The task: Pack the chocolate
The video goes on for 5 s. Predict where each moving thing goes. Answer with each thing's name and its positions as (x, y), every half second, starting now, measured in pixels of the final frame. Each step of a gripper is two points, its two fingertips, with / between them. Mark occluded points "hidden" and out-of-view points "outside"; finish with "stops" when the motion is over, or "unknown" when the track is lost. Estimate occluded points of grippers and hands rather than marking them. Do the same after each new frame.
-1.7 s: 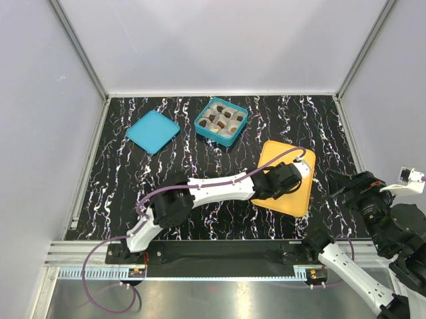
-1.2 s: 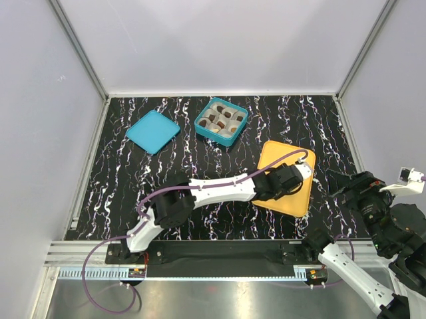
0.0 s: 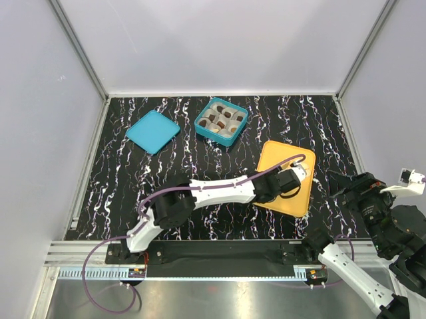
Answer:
robot's left gripper: (265, 181)/(270, 187) (266, 176)/(273, 184) (274, 175)/(280, 183) (275, 179)/(281, 187) (274, 179)/(280, 187) (272, 180)/(276, 186) (267, 180)/(271, 186) (265, 179)/(269, 184) (266, 173)/(270, 179) (265, 172)/(271, 180) (267, 175)/(272, 183)

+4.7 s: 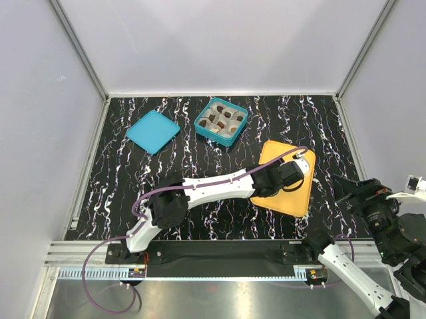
thin dark tongs: hidden hidden hidden hidden hidden (261, 167) hidden hidden hidden hidden (184, 161)
robot's left gripper: (266, 173)/(271, 181) (267, 178)/(272, 185) (266, 178)/(270, 184) (263, 179)/(266, 184) (262, 176)/(265, 181) (259, 171)/(262, 176) (232, 147)/(236, 152) (208, 135)/(213, 139) (210, 139)/(215, 143) (211, 139)/(216, 143) (189, 143)/(196, 146)
robot's right gripper: (334, 175)/(354, 184) (335, 175)/(355, 184) (335, 176)/(355, 185) (337, 177)/(357, 186) (337, 177)/(357, 186) (337, 177)/(357, 186) (337, 177)/(357, 186) (337, 176)/(357, 186) (337, 176)/(356, 185) (337, 176)/(356, 185) (319, 168)/(343, 177)

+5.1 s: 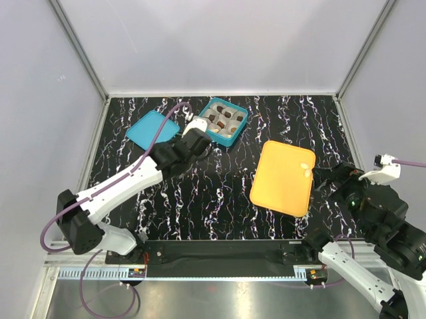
blue square lid: (152, 132) (152, 132) (152, 132) (152, 132) (152, 132) (152, 132) (152, 132) (152, 132) (152, 132) (150, 129) (172, 113)
thin dark tongs: (184, 161) (185, 181) (196, 194) (191, 193) stops
robot's left gripper: (183, 154)/(189, 156) (183, 178)/(190, 180) (188, 188)/(201, 192) (190, 183)/(212, 186) (167, 139)/(193, 142) (143, 135)/(162, 138) (147, 134)/(164, 138) (154, 140)/(169, 145) (162, 144)/(165, 145) (163, 126)/(163, 126) (184, 117)/(184, 117)
robot's right gripper: (315, 168)/(339, 176) (308, 169)/(331, 176) (307, 169)/(330, 176) (305, 170)/(328, 177) (282, 166)/(306, 174) (277, 164)/(299, 170) (276, 164)/(298, 170) (274, 163)/(297, 168) (274, 164)/(296, 169) (255, 143)/(275, 148) (230, 133)/(250, 120)

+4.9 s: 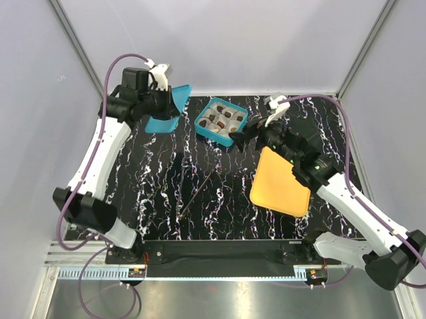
blue square lid: (168, 109) (195, 139) (203, 151) (208, 157) (214, 159) (218, 154) (218, 116) (219, 106) (217, 107) (218, 108) (220, 110)
robot's left gripper: (180, 114)/(180, 114) (202, 146)/(202, 146) (202, 160)/(202, 160) (205, 162)/(205, 162) (212, 165)/(212, 165) (216, 144)/(216, 144) (186, 88)/(198, 86) (172, 95)/(188, 90) (182, 102)/(195, 98) (190, 113)/(199, 110) (194, 116)/(200, 114)
robot's right gripper: (231, 134)/(251, 123) (237, 124)/(255, 106) (243, 140)/(250, 115) (241, 146)/(243, 121) (239, 147)/(238, 124) (231, 149)/(230, 146) (224, 112)/(225, 110) (229, 98)/(229, 99) (230, 97)/(230, 98) (230, 99)/(231, 100) (231, 101)/(231, 102)

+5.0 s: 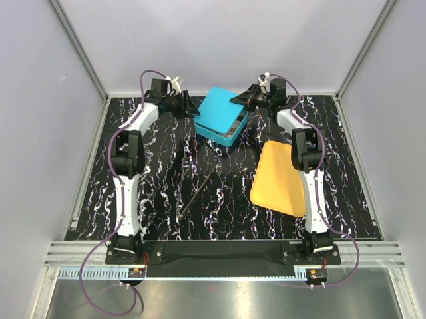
robot's right gripper: (231, 101)/(232, 102) (233, 104)/(233, 105) (232, 103)/(233, 104) (232, 106)/(232, 108) (233, 106)/(234, 108) (241, 104)/(242, 108) (248, 101)/(250, 106) (250, 105)/(254, 111) (245, 108)/(250, 114) (247, 111)/(250, 115) (249, 111)/(251, 113)

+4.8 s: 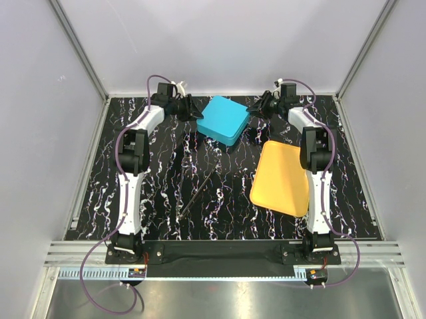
robot's left gripper: (199, 119)/(203, 117) (200, 119)/(205, 118) (200, 119)/(207, 117) (196, 119)/(205, 117) (191, 120)/(196, 119) (186, 123)/(189, 122) (192, 123)/(194, 123) (196, 121)/(199, 120) (188, 128)/(192, 126) (209, 131)/(211, 131) (212, 138)/(213, 138)

